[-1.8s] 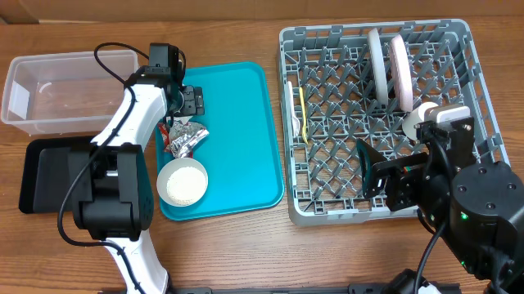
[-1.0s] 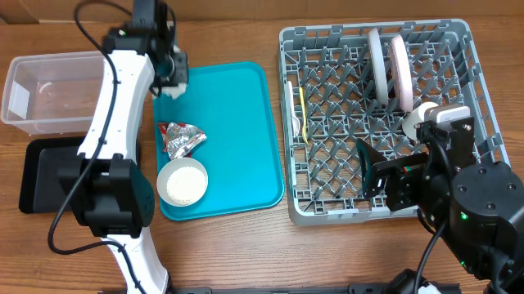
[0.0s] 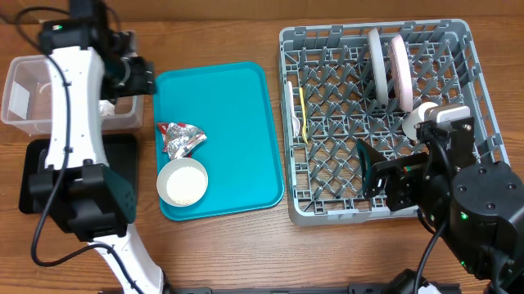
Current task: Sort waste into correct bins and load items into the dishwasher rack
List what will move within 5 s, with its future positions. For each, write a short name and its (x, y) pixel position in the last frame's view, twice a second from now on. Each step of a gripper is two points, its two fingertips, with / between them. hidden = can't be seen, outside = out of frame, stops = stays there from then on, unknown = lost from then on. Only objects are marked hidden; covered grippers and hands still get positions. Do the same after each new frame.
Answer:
silver foil wrapper: (184, 139) (182, 141) (178, 145) (156, 92) (96, 91) (99, 97) (100, 100) (100, 100) (100, 100) hidden hidden
red sauce packet: (165, 136) (165, 136) hidden (165, 136) (165, 136) (165, 136) (165, 137) (166, 139) (168, 140) (153, 133) (139, 125)
robot's left gripper: (130, 94)/(159, 90) (168, 136)/(194, 143) (179, 150)/(179, 150) (157, 81)/(157, 81) (81, 78)/(107, 68) (144, 95)/(168, 91) (168, 130)/(191, 125) (166, 142)/(183, 138) (169, 142)/(170, 142) (143, 75)/(143, 75) (93, 94)/(123, 84)

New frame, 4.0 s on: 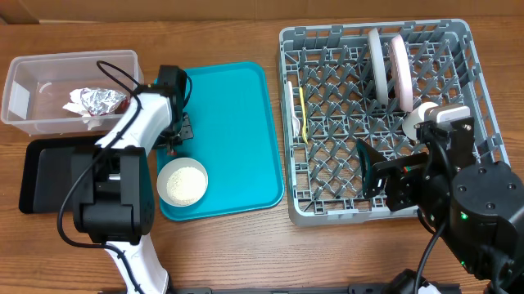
silver foil wrapper: (100, 100) hidden hidden hidden hidden (112, 104) stops
red sauce packet: (168, 140) (153, 133) (139, 125) (124, 118) (122, 119) stops
white bowl: (183, 181) (183, 181) (183, 181) (183, 181) (183, 181) (183, 181) (183, 181) (180, 183) (169, 167) (139, 159) (107, 158)
white rice: (186, 185) (186, 185) (186, 185) (186, 185) (186, 185) (186, 185) (186, 185) (183, 187) (172, 172) (139, 167) (102, 176)
robot's left gripper: (169, 142)/(170, 142) (143, 75)/(143, 75) (93, 94)/(123, 84) (128, 103)/(160, 97) (183, 157)/(209, 155) (202, 180)/(225, 180) (200, 179)/(214, 179) (206, 184)/(206, 184) (204, 172)/(204, 172) (152, 145)/(152, 145) (116, 149)/(116, 149)

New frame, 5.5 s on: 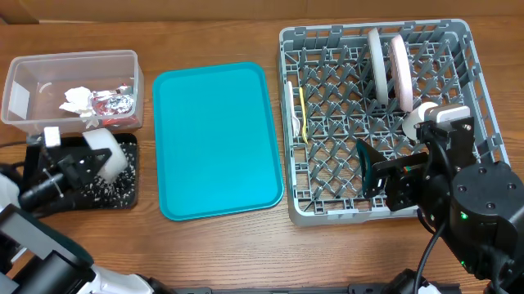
white bowl: (105, 154) (74, 167) (83, 160) (88, 160) (120, 112) (153, 63) (186, 15) (243, 21) (299, 27) (332, 37) (329, 55)
white rice: (97, 186) (88, 186) (86, 186) (86, 186) (85, 186) stops
robot's left gripper: (110, 150)/(110, 150) (79, 166)/(79, 165) (88, 162)/(88, 162) (95, 163)/(95, 163) (106, 160)/(106, 160) (157, 131)/(157, 131) (199, 17)/(199, 17) (304, 54)/(304, 54) (331, 60)/(331, 61) (337, 22)/(338, 22) (331, 47)/(331, 47)

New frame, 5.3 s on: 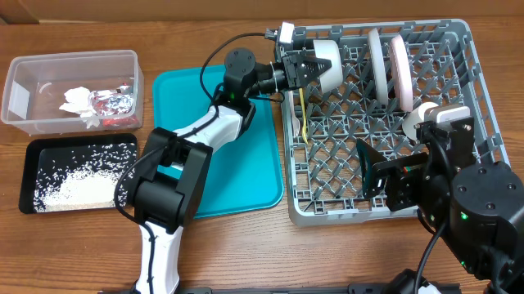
white bowl: (327, 65) (337, 73) (345, 80) (344, 86) (340, 92) (335, 88) (333, 91) (328, 96) (319, 98) stops
robot's left gripper: (331, 64)/(331, 64) (349, 81)/(349, 81) (348, 81)/(348, 81) (347, 88)/(347, 88) (341, 88)/(342, 88) (328, 82)/(332, 84) (318, 84)/(323, 81) (310, 78)/(314, 74) (283, 110)/(300, 92) (216, 121)/(255, 117) (221, 141)/(224, 140)

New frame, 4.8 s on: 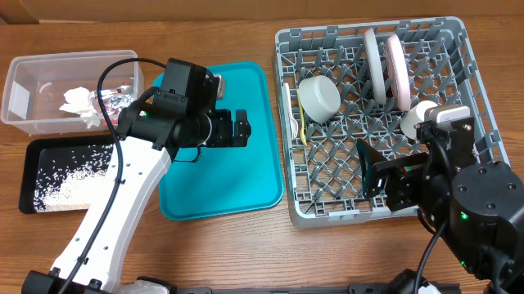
robot's left gripper: (209, 131)/(249, 129) (185, 162)/(185, 161) (111, 165)/(162, 144) (117, 159)/(168, 141) (129, 154)/(178, 139) (140, 154)/(186, 142) (144, 154)/(188, 144) (144, 154)/(188, 144) (144, 154)/(188, 144) (146, 154)/(191, 144) (121, 134)/(171, 123)
robot's right gripper: (358, 142)/(417, 129) (358, 143)/(417, 129) (358, 143)/(417, 129) (364, 154)/(423, 139) (403, 124)/(465, 125) (400, 156)/(451, 160) (373, 171)/(415, 171) (371, 166)/(413, 164) stops

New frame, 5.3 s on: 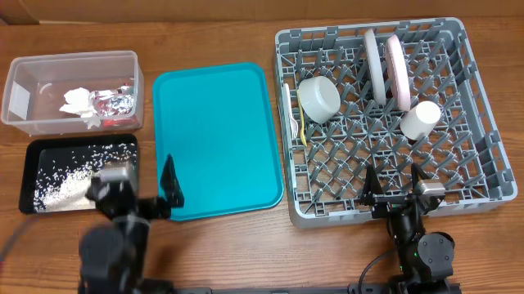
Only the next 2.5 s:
robot's left gripper: (121, 162)/(170, 157) (134, 170)/(178, 168) (140, 174)/(182, 172) stops

